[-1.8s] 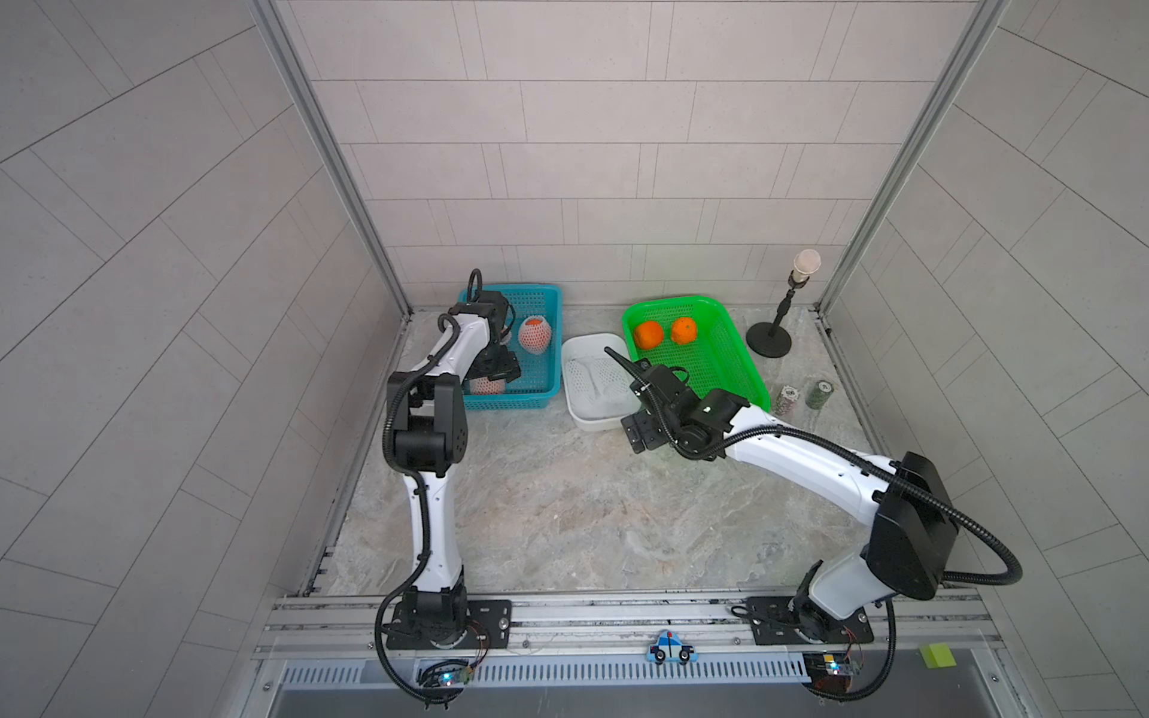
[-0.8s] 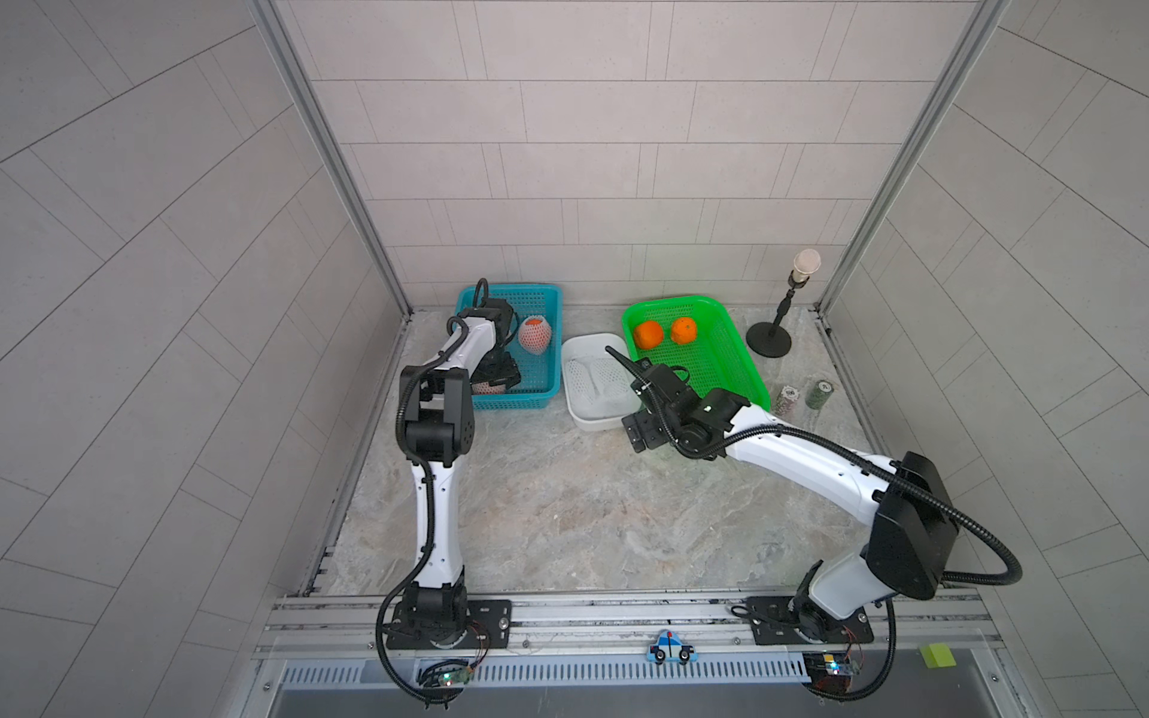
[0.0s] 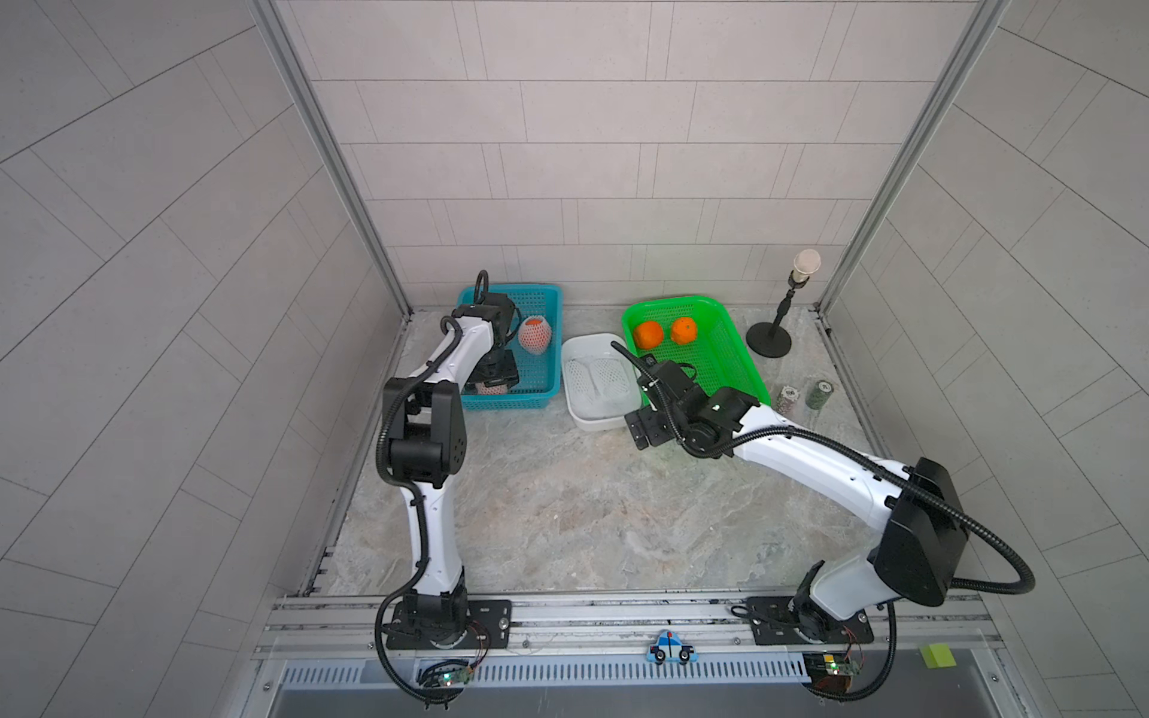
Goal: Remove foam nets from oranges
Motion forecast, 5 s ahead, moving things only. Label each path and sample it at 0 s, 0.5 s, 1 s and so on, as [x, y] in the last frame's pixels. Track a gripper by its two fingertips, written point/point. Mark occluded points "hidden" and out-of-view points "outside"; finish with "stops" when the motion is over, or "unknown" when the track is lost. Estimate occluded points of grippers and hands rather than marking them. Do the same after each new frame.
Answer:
orange: [492, 381] [501, 386] [520, 416] [546, 464] [573, 512] stops
white foam net: [492, 381] [501, 386] [520, 416] [546, 463] [573, 510] stops
left gripper: [474, 386]/[513, 382] [483, 387]/[524, 386] [500, 415]/[544, 418] [522, 460]/[570, 467] [544, 504]/[596, 517] [537, 501]/[598, 519] [541, 504]/[590, 516] [543, 506]/[583, 513] [536, 504]/[581, 514] [528, 504]/[583, 517] [531, 510]/[582, 523]
right gripper: [627, 416]/[639, 449] [628, 428]/[642, 459] [632, 446]/[640, 478] [638, 468]/[635, 502] [644, 490]/[630, 526] [646, 481]/[630, 522] [649, 477]/[634, 520] stops

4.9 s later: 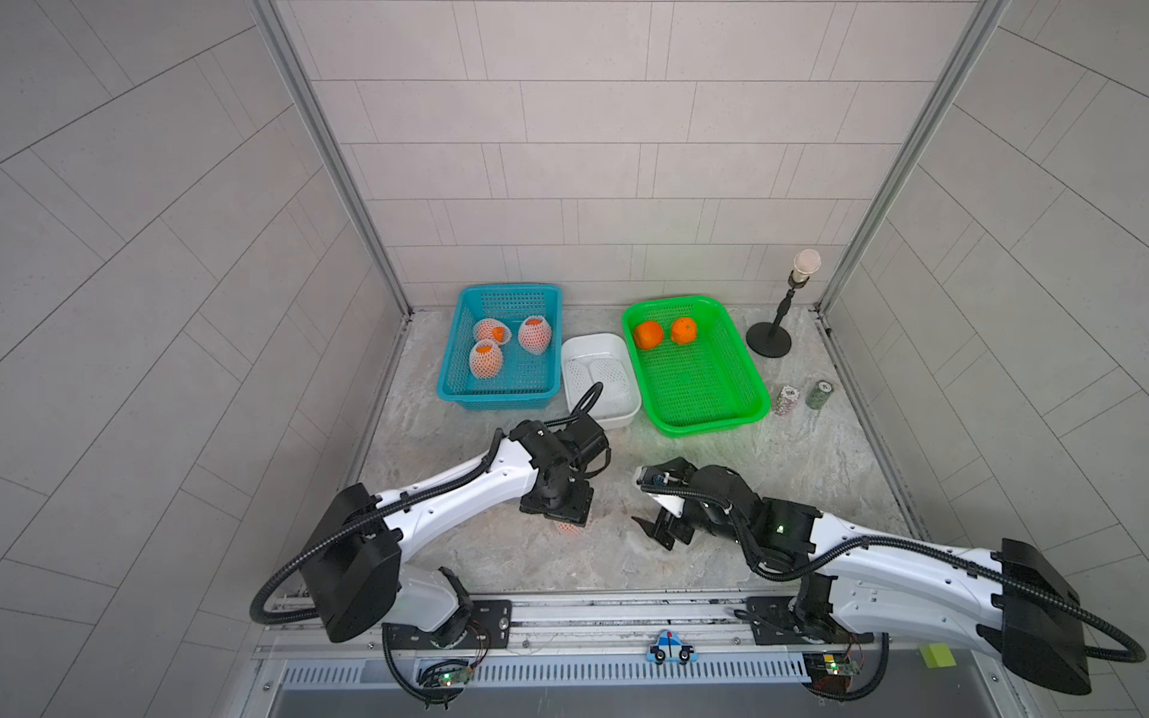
white foam net: [567, 513] [573, 515] [576, 515] [585, 510] [594, 504] [606, 494] [614, 487] [621, 480] [626, 454] [618, 376] [598, 388]
left gripper: [530, 510]/[583, 524] [537, 512]/[576, 521] [544, 512]/[578, 519] [563, 511]/[573, 522] [574, 500]/[566, 527] [583, 495]/[562, 529] [592, 491]/[569, 526] [601, 488]/[576, 523] [603, 474]/[579, 508] [579, 429]/[570, 459] [573, 432]/[564, 460]
right gripper: [646, 470]/[632, 517] [646, 470]/[632, 517] [643, 470]/[630, 521] [640, 467]/[624, 525] [637, 468]/[623, 526] [637, 458]/[626, 516] [637, 462]/[631, 504] [637, 466]/[637, 492] [636, 450]/[641, 467] [623, 377]/[636, 406] [598, 387]/[619, 404]

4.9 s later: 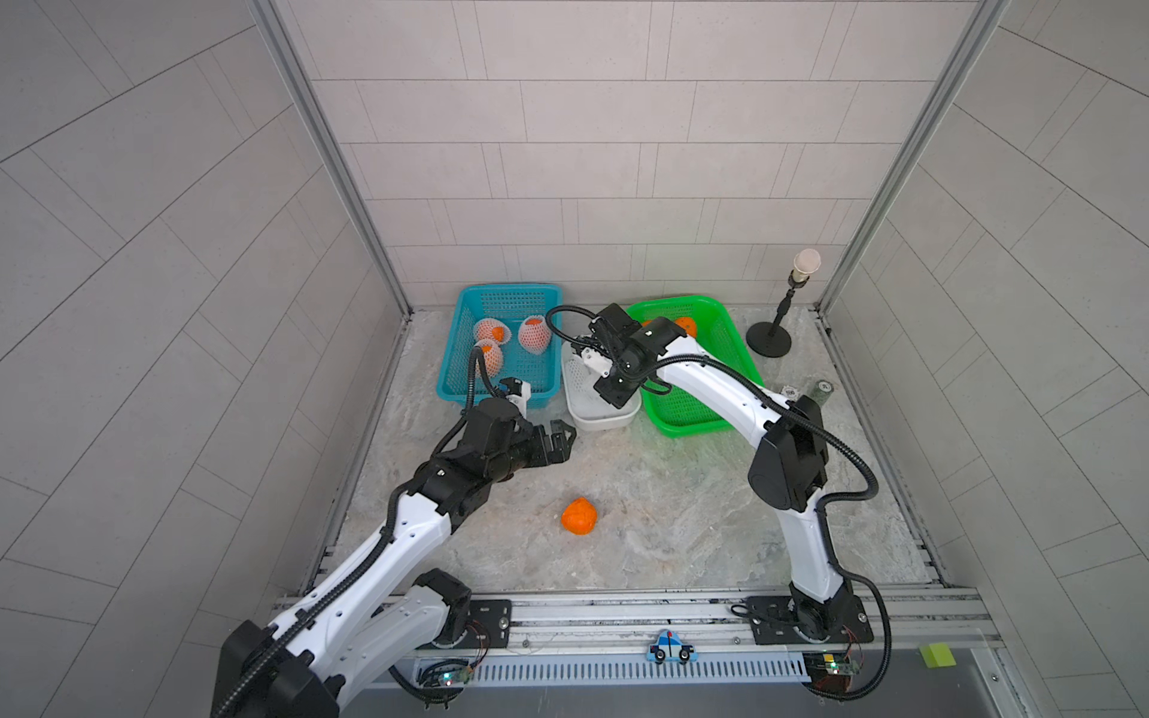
left gripper: [574, 431]/[566, 458] [566, 438]/[555, 469] [564, 442]/[553, 474] [563, 442]/[551, 475] [561, 443]/[551, 476] [557, 445]/[549, 478] [549, 454]/[545, 484] [539, 468]/[539, 496] [531, 470]/[535, 498] stops
right gripper: [596, 386]/[618, 406] [606, 389]/[626, 399] [607, 398]/[621, 402] [602, 398]/[622, 401] [600, 395]/[627, 397] [600, 395]/[628, 398] [606, 406]/[638, 414] [624, 432]/[653, 448] [615, 417]/[640, 439] [596, 506]/[619, 532] [578, 513]/[600, 538]

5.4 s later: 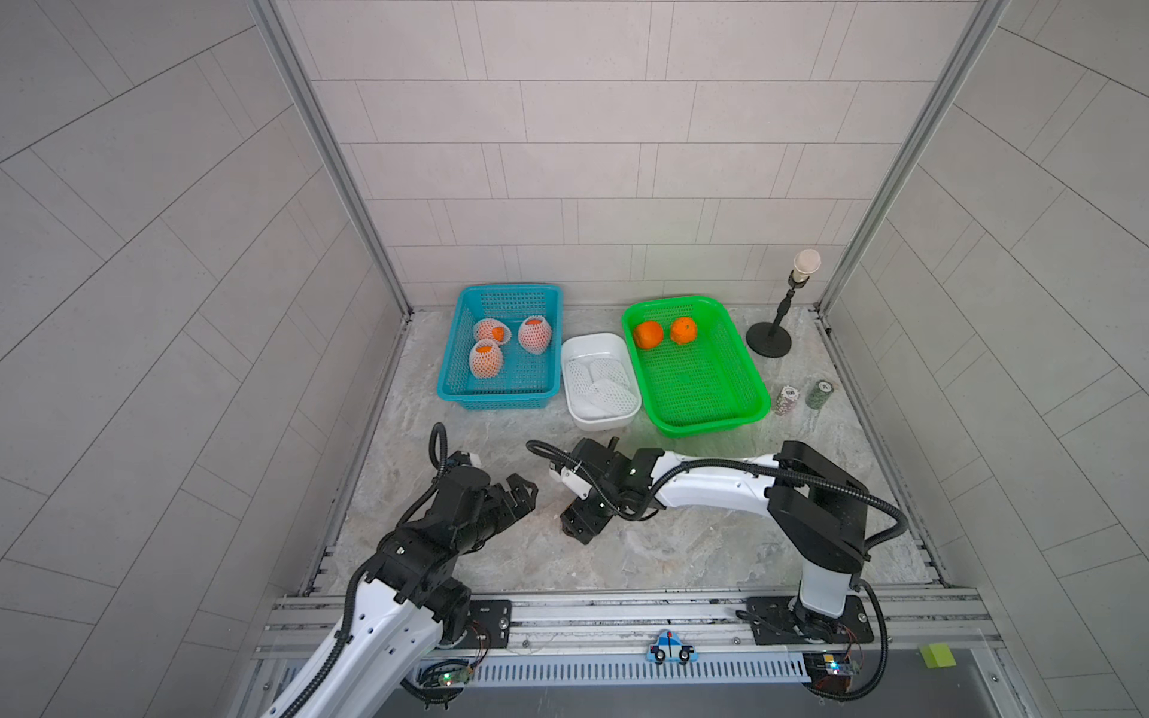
orange: [578, 517] hidden [589, 481] hidden [697, 354] [697, 352] [702, 354] [702, 357] [705, 354] hidden [709, 352]
left gripper: [531, 481]/[533, 506] [530, 481]/[531, 506] [531, 468]/[535, 497] [584, 445]/[583, 473] [600, 438]/[597, 467] [601, 435]/[599, 464] [601, 436]/[598, 465] [597, 438]/[595, 468] [595, 438]/[593, 468] [583, 427]/[583, 458] [533, 372]/[537, 398]
right gripper: [564, 519]/[585, 542] [566, 515]/[587, 537] [576, 488]/[601, 510] [657, 394]/[669, 422] [678, 359]/[707, 365] [677, 354]/[714, 354] [680, 359]/[716, 359] [679, 359]/[716, 357] [679, 352]/[718, 350] [669, 367]/[683, 391] [666, 409]/[673, 440]

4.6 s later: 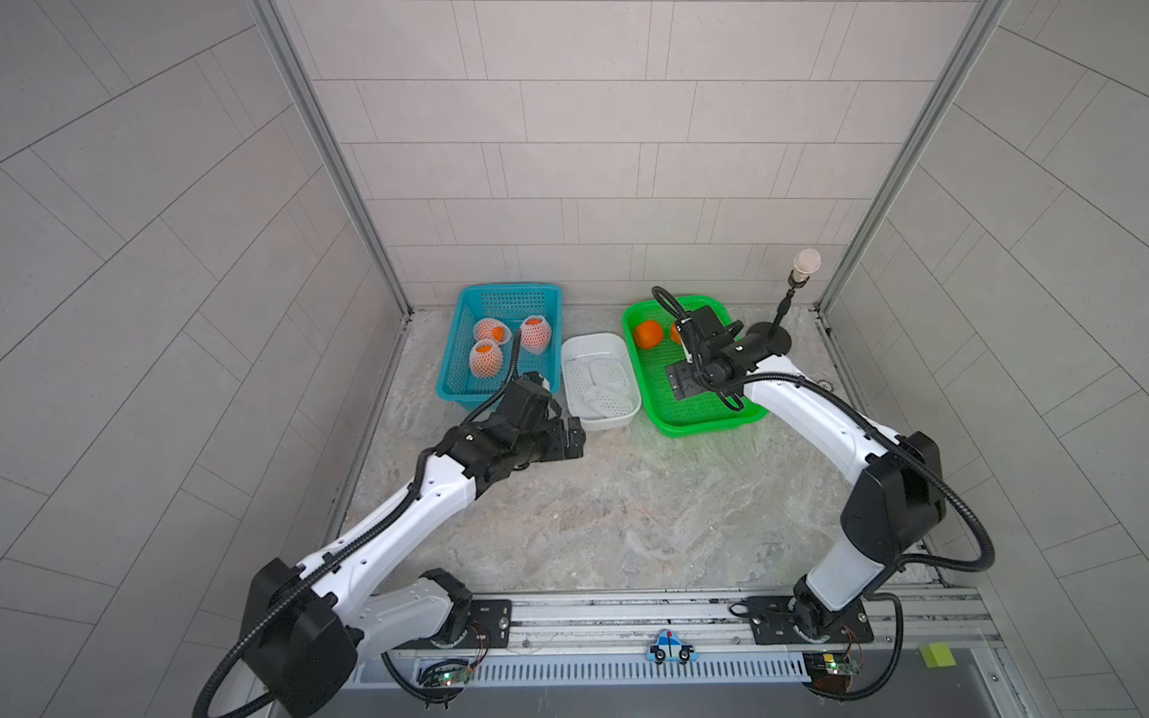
orange in white foam net: [485, 359] hidden [485, 359] [485, 359] [485, 359] [487, 359] [490, 359] [492, 359] [493, 361] [510, 372] hidden
left gripper: [582, 425]/[582, 456] [526, 371]/[534, 394] [474, 368]/[517, 361] [474, 362]/[519, 356] [472, 359]/[515, 354] [474, 360]/[515, 355] [475, 360]/[515, 356] [476, 361]/[515, 358] [474, 364]/[513, 359] [490, 378]/[530, 374] [521, 421]/[561, 423]
right gripper: [668, 370]/[677, 398] [663, 411]/[671, 442] [641, 424]/[653, 456] [632, 422]/[645, 454] [627, 422]/[641, 454] [628, 424]/[642, 455] [629, 426]/[642, 457] [631, 427]/[643, 457] [633, 423]/[646, 454] [639, 422]/[653, 454] [652, 435]/[665, 467]

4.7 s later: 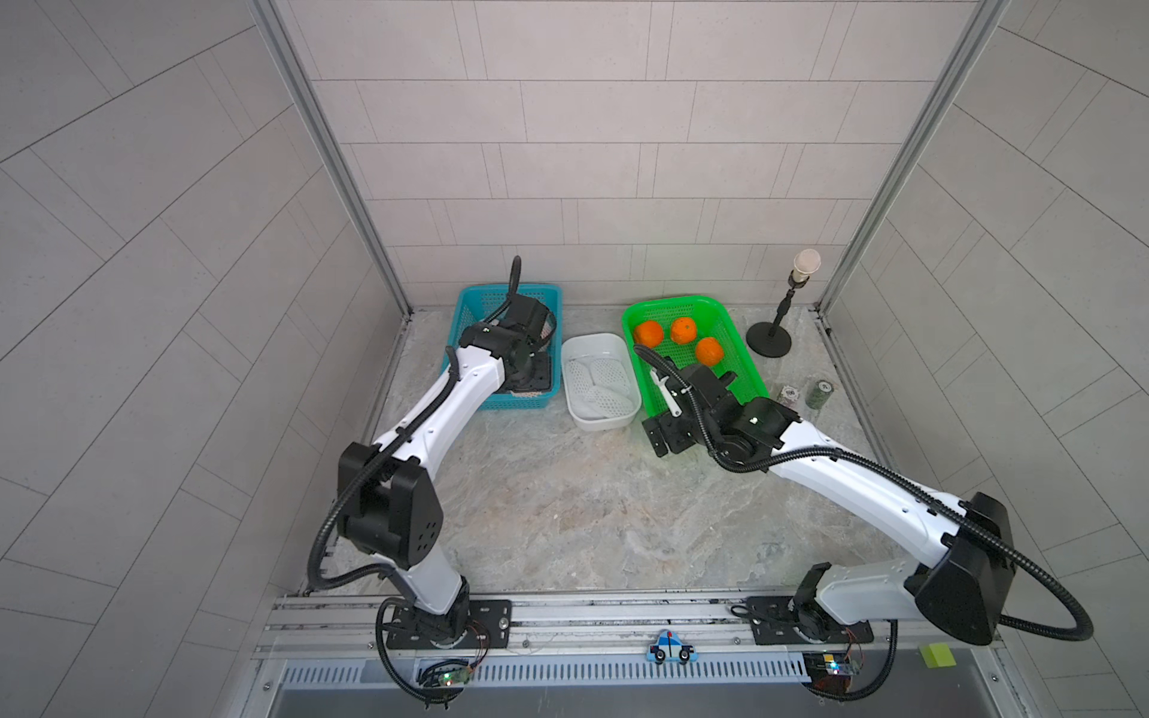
orange in white foam net: [526, 382] hidden hidden hidden hidden hidden [600, 513] stops
left gripper: [506, 390]/[546, 388] [534, 448]/[574, 455] [562, 507]/[601, 522] [575, 526]/[613, 544] [578, 528]/[617, 547] [603, 513]/[613, 543] [610, 495]/[601, 535] [589, 481]/[586, 518] [573, 470]/[575, 504] stops
right gripper: [644, 424]/[657, 456] [659, 444]/[672, 477] [674, 464]/[686, 498] [684, 468]/[695, 503] [689, 466]/[698, 501] [677, 472]/[695, 507] [652, 508]/[684, 540] [631, 497]/[640, 541] [615, 487]/[606, 541] stops

